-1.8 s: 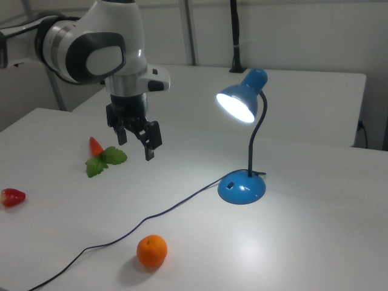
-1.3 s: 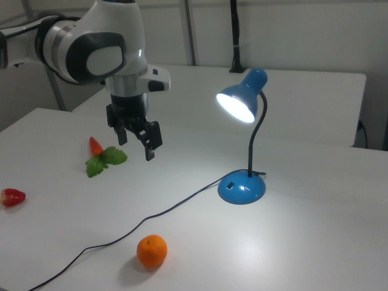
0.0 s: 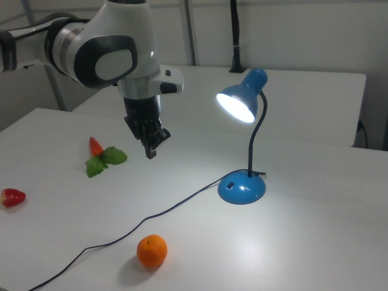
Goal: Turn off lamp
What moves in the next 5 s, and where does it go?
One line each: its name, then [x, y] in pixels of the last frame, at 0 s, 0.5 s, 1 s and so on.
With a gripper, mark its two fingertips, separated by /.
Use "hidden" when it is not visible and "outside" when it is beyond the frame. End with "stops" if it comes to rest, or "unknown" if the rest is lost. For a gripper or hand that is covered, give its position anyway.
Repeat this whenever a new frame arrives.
gripper: [153, 158]/[152, 157] [163, 159]/[163, 159] [179, 160]/[179, 160] [197, 163]/[197, 162] [214, 171]/[214, 170] [226, 169]/[225, 169] [226, 170]/[226, 170] [228, 173]/[228, 173] [228, 176]/[228, 176] [228, 183]/[228, 183] [230, 183]/[230, 182]

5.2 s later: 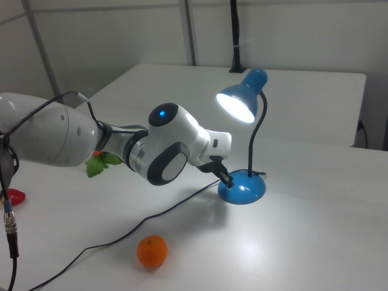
gripper: [231, 182]/[230, 182] [231, 184]/[231, 183] [231, 185]/[231, 185] [232, 185]/[231, 185] [232, 186]/[231, 185] [232, 186]/[231, 185] [231, 185]/[231, 185] [220, 180]/[220, 180] [204, 173]/[204, 173] [183, 170]/[181, 169] [178, 172]/[161, 163]

